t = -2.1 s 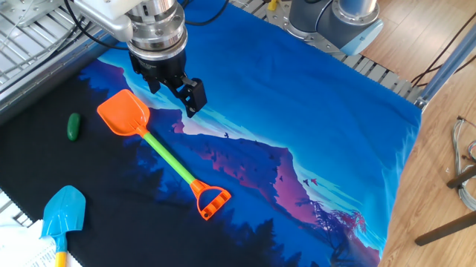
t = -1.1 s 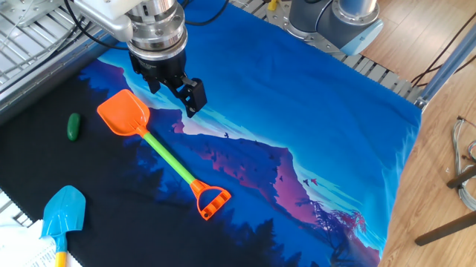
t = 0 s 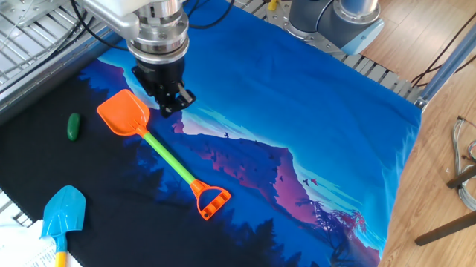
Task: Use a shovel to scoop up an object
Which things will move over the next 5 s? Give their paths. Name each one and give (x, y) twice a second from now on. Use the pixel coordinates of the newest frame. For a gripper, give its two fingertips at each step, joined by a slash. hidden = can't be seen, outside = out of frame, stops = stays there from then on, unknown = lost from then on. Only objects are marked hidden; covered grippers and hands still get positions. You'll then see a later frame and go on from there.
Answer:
gripper: (167, 113)/(167, 113) (175, 107)/(174, 107) (173, 106)/(160, 107) (174, 111)/(151, 121) (188, 116)/(154, 137) (192, 122)/(159, 143) (189, 122)/(159, 145) (192, 128)/(161, 149) (192, 132)/(161, 152) (191, 126)/(160, 147) (183, 130)/(160, 152)

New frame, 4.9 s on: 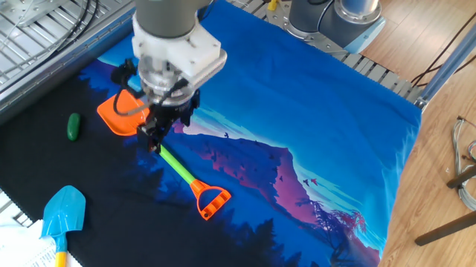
orange toy shovel with green shaft: (162, 152) (162, 152) (162, 152) (162, 152) (162, 152) (164, 150) (165, 147) (169, 145) (175, 144) (178, 146) (177, 150)
gripper: (184, 123)/(157, 147) (188, 142)/(166, 166) (189, 150)/(168, 174) (189, 157)/(171, 177) (192, 157)/(176, 174) (193, 159)/(178, 174) (193, 161)/(184, 171) (194, 159)/(188, 164) (199, 158)/(196, 160) (204, 159)/(202, 161) (204, 160)/(203, 162)

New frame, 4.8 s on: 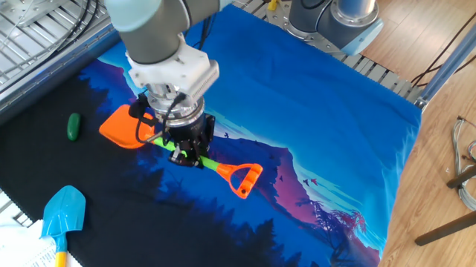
orange toy shovel with green shaft: (178, 150) (176, 150) (175, 151) (170, 147) (170, 149) (170, 151) (170, 153) (163, 149) (159, 145) (155, 139) (147, 133)
gripper: (205, 161)/(203, 163) (202, 160)/(201, 161) (200, 159)/(200, 159) (196, 156)/(195, 157) (193, 156)/(193, 157) (191, 161)/(190, 162) (193, 163)/(192, 164) (188, 158)/(187, 159) (183, 152)/(182, 153) (180, 144)/(180, 145) (175, 140)/(175, 141)

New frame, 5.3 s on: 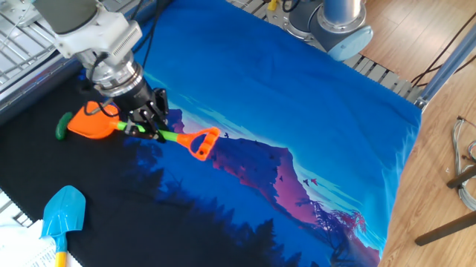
orange toy shovel with green shaft: (142, 130) (138, 125) (144, 128) (144, 136) (146, 148) (149, 159) (153, 157) (153, 154) (147, 150) (141, 146) (136, 143)
gripper: (167, 137)/(167, 138) (159, 134)/(159, 134) (165, 136)/(164, 136) (164, 144)/(163, 145) (165, 155)/(164, 156) (172, 165)/(171, 166) (174, 163)/(173, 164) (174, 162)/(173, 162) (169, 159)/(169, 160) (163, 154)/(163, 154) (159, 150)/(158, 151)

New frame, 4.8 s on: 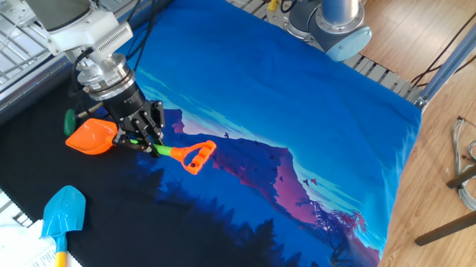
orange toy shovel with green shaft: (139, 145) (132, 140) (127, 136) (122, 130) (118, 123) (111, 124) (109, 131) (108, 131) (107, 120) (102, 119) (98, 123)
green toy cucumber: (70, 122) (63, 122) (58, 119) (51, 116) (43, 113) (38, 111) (35, 111) stops
gripper: (161, 151)/(160, 152) (156, 148)/(155, 149) (150, 143)/(150, 143) (147, 137)/(147, 137) (144, 131)/(144, 131) (138, 130)/(138, 130) (137, 135)/(137, 136) (138, 137)/(137, 137) (135, 132)/(134, 132) (120, 133)/(120, 133) (116, 136)/(116, 136)

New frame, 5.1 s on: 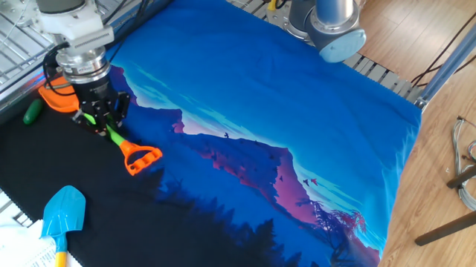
orange toy shovel with green shaft: (97, 125) (97, 132) (94, 137) (93, 142) (86, 151) (86, 152) (86, 148) (86, 146) (87, 142) (88, 136) (88, 129)
gripper: (115, 139)/(115, 139) (114, 146)/(113, 146) (111, 150)/(110, 150) (109, 154)/(108, 155) (104, 163)/(104, 163) (105, 163)/(104, 163) (105, 158)/(105, 158) (106, 156)/(106, 156) (107, 150)/(106, 151) (106, 145)/(106, 145) (107, 139)/(106, 139)

